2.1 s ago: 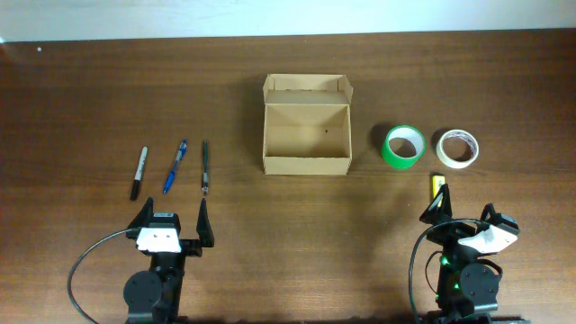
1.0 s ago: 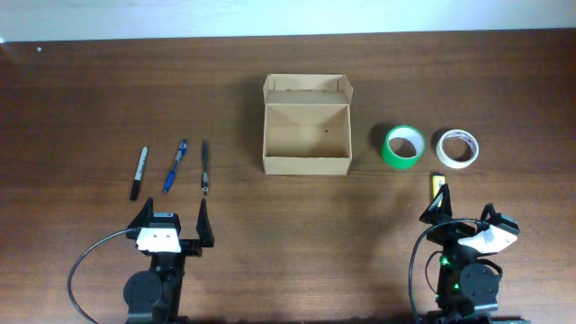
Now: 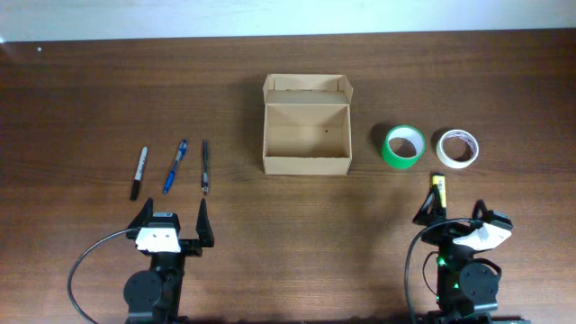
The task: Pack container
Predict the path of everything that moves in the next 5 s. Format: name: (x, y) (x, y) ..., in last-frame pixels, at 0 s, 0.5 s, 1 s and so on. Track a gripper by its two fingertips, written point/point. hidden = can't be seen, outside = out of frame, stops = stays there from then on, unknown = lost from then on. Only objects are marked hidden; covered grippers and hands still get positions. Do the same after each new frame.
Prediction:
green tape roll: (403, 147) (403, 147) (403, 147) (403, 147) (403, 147) (403, 147) (404, 136) (372, 111) (313, 107) (299, 123) (294, 134)
robot's left gripper: (154, 200)/(202, 201) (141, 193)/(189, 185) (130, 128)/(177, 121) (139, 136)/(184, 130) stops
robot's right gripper: (436, 187)/(476, 201) (415, 195)/(460, 202) (422, 133)/(477, 135) (415, 137)/(458, 148) (404, 143)/(437, 154) (404, 154)/(427, 162) (417, 161)/(417, 161) (399, 83)/(399, 83) (316, 104)/(316, 103) (312, 116)/(313, 115) (303, 125)/(303, 125)

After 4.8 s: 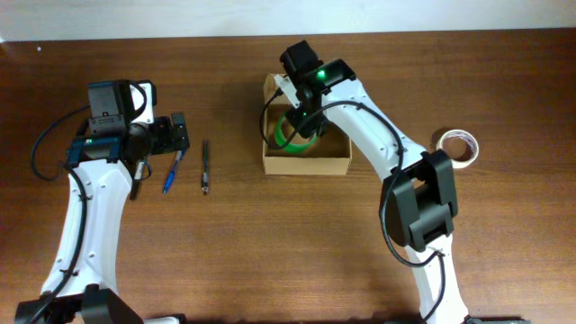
white masking tape roll: (457, 148) (457, 148) (457, 148) (457, 148) (457, 148) (457, 148) (457, 148) (457, 149) (457, 151) (452, 143) (414, 106)
robot's right gripper: (309, 123)/(309, 123) (302, 129)/(302, 128) (298, 137)/(309, 128) (328, 69)/(351, 54) (481, 140)/(512, 146) (468, 166)/(491, 178) (459, 161)/(474, 179) (463, 146)/(474, 165) (461, 160)/(470, 176) (464, 172)/(464, 172) (425, 71)/(425, 71)

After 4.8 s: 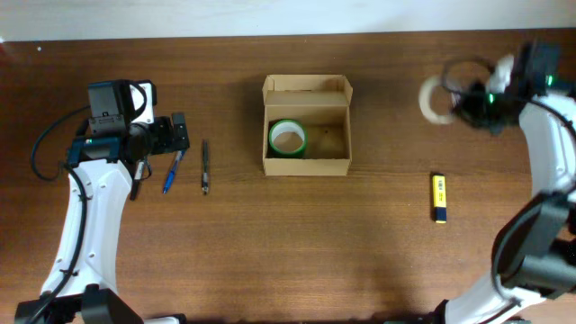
white masking tape roll: (441, 100) (361, 119) (301, 134) (293, 137) (286, 139) stops
robot's right gripper: (453, 119)/(453, 119) (326, 95)/(326, 94) (312, 122)/(312, 122) (305, 119)/(305, 119) (293, 131)/(301, 123) (310, 105)/(330, 86) (475, 128)/(510, 130) (440, 174)/(468, 177) (418, 190)/(444, 188) (420, 190)/(446, 188) (426, 193)/(452, 194)

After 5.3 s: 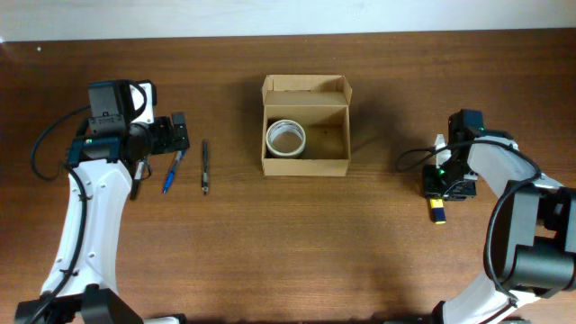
white masking tape roll: (285, 139) (285, 139) (285, 139) (282, 146) (280, 152) stops
yellow highlighter: (436, 199) (441, 164) (374, 121) (295, 124) (280, 137) stops
robot's left gripper: (140, 136)/(184, 130) (140, 136)/(184, 130) (139, 136)/(184, 130) (140, 136)/(184, 130) (140, 136)/(184, 130) (140, 136)/(184, 130) (147, 145)/(190, 138) (121, 163)/(167, 156) (109, 172)/(146, 167) (124, 170)/(149, 171) (144, 165)/(154, 167)
robot's right gripper: (429, 197)/(441, 198) (431, 173)/(439, 174) (388, 104)/(393, 102) (301, 136)/(301, 133) (305, 137)/(305, 136) (417, 52)/(434, 42) (511, 102)/(547, 114) (480, 147)/(522, 170) stops

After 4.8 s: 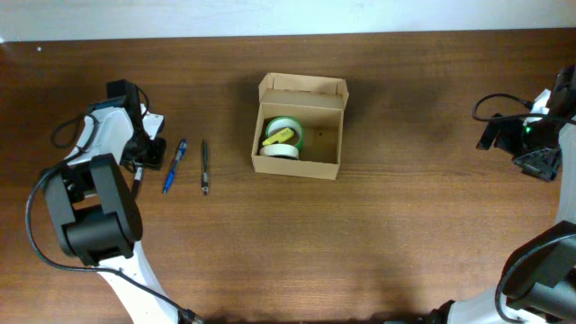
black and grey marker: (139, 173) (140, 174) (141, 176) (154, 124) (167, 73) (298, 108) (299, 147) (298, 153) (307, 155) (316, 156) (320, 157)
robot's left gripper: (140, 165)/(158, 168) (137, 165)/(157, 167) (144, 172)/(163, 175) (147, 173)/(147, 174) (175, 70)/(175, 70) (303, 112)/(303, 112) (301, 148)/(301, 148) (300, 154)/(300, 155) (295, 136)/(300, 163) (187, 52)/(214, 82) (171, 153)/(194, 156)

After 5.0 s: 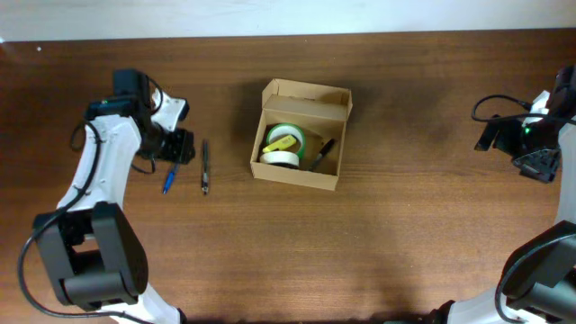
white masking tape roll: (280, 159) (280, 159) (280, 159) (280, 159) (280, 159) (280, 159) (280, 159) (279, 159) (265, 161) stops
black and grey marker: (320, 157) (320, 157) (320, 157) (320, 157) (320, 157) (320, 157) (320, 157) (319, 157) (311, 167) stops
blue pen: (175, 167) (175, 167) (175, 167) (174, 167) (181, 136) (249, 109) (291, 134) (300, 154) (285, 167) stops
robot's left gripper: (171, 153)/(194, 156) (164, 163)/(187, 165) (171, 170)/(185, 172) (176, 170)/(176, 170) (168, 129)/(168, 130) (261, 110)/(261, 110) (300, 136)/(300, 137) (300, 154)/(300, 154) (299, 162)/(299, 164) (287, 105)/(291, 124) (185, 124)/(203, 134)

